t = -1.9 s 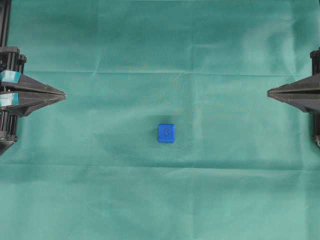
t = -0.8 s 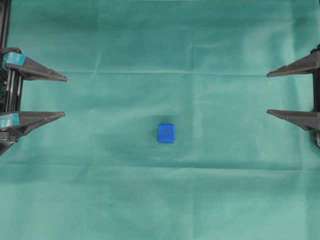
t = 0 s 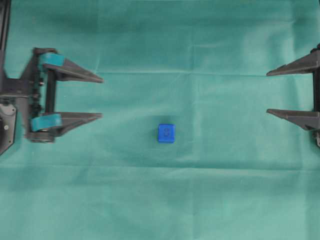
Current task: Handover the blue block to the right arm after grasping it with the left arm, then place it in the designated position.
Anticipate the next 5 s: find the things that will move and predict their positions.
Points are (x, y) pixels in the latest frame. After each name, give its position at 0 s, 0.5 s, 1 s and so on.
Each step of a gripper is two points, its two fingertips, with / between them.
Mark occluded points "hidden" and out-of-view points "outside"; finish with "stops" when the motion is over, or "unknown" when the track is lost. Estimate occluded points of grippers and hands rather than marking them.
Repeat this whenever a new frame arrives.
robot's left gripper: (107, 75)/(103, 121) (172, 85)/(169, 132) (187, 86)/(186, 132) (178, 102)/(177, 142) (174, 104)/(174, 144) (174, 104)/(174, 144) (174, 104)/(174, 144) (173, 110)/(173, 147) (168, 114)/(169, 148) (169, 116)/(170, 149) (171, 117)/(172, 147)
robot's right gripper: (275, 115)/(272, 69) (274, 112)/(272, 66) (272, 110)/(271, 64) (270, 110)/(269, 65) (269, 110)/(268, 65) (269, 110)/(268, 65) (269, 110)/(268, 65) (269, 110)/(268, 65) (268, 110)/(268, 66) (266, 111)/(266, 67) (266, 111)/(265, 67)

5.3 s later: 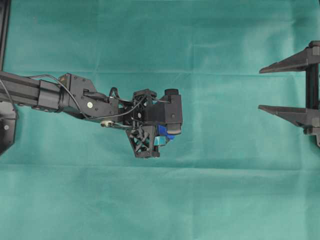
blue block: (166, 131) (166, 130) (164, 125) (162, 120) (160, 113) (158, 108) (158, 107) (158, 107) (150, 105) (136, 101) (121, 98)
robot's left gripper: (171, 124)/(172, 139) (171, 124)/(172, 139) (170, 118)/(171, 134) (165, 112)/(166, 130) (167, 105)/(167, 124) (164, 100)/(164, 120) (164, 100)/(164, 120) (164, 100)/(164, 120) (164, 100)/(164, 120) (144, 95)/(143, 116) (129, 89)/(128, 111)

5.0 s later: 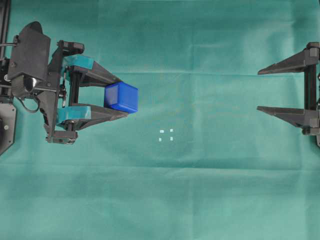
robot's right gripper: (264, 112)/(263, 69) (265, 111)/(264, 67) (269, 108)/(272, 57) (265, 119)/(275, 83) (263, 114)/(272, 79) (263, 114)/(271, 80) (262, 114)/(270, 80) (257, 115)/(262, 82) (222, 119)/(220, 86) (170, 118)/(159, 86) (141, 117)/(126, 87)

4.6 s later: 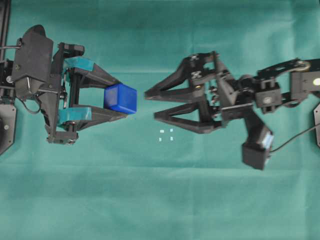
blue block: (120, 99) (120, 99) (120, 99) (120, 98) (120, 97) (120, 97) (121, 96) (122, 95) (147, 95) (164, 94) (166, 95)
robot's left gripper: (128, 91)/(127, 112) (128, 91)/(127, 112) (128, 91)/(127, 112) (128, 90)/(127, 111) (128, 90)/(127, 111) (127, 90)/(126, 112) (128, 81)/(125, 127) (126, 83)/(123, 128) (123, 87)/(119, 132) (109, 86)/(105, 132) (109, 86)/(104, 132)
robot's right gripper: (161, 118)/(148, 87) (137, 117)/(121, 86) (128, 114)/(111, 84) (126, 108)/(115, 87) (127, 105)/(116, 84) (127, 105)/(116, 84) (127, 104)/(116, 84) (127, 104)/(116, 84) (154, 105)/(145, 85) (173, 106)/(165, 87) (173, 106)/(165, 87)

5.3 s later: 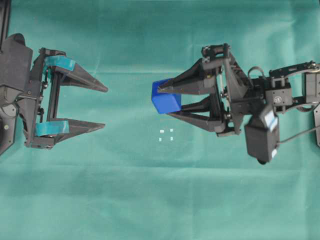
blue block: (166, 96) (170, 95) (175, 89) (175, 89) (175, 89) (177, 89) (185, 90) (185, 95) (186, 101) (176, 115) (168, 128)
robot's right gripper: (172, 109)/(166, 84) (174, 108)/(172, 77) (178, 101)/(179, 72) (178, 101)/(179, 71) (178, 101)/(179, 71) (179, 100)/(180, 71) (186, 102)/(189, 75) (190, 106)/(193, 79) (186, 113)/(188, 87) (174, 127)/(175, 103) (166, 139)/(167, 117)

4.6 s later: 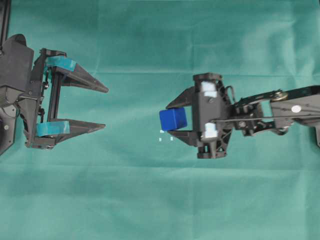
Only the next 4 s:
blue block: (173, 119) (167, 131) (163, 132) (160, 131) (158, 131) (164, 125) (166, 123) stops
robot's right gripper: (171, 130)/(172, 106) (166, 141)/(167, 119) (161, 138)/(163, 118) (158, 141)/(160, 122) (157, 141)/(159, 122) (153, 142)/(157, 112) (153, 135)/(159, 103) (162, 118)/(170, 83) (167, 111)/(176, 75)

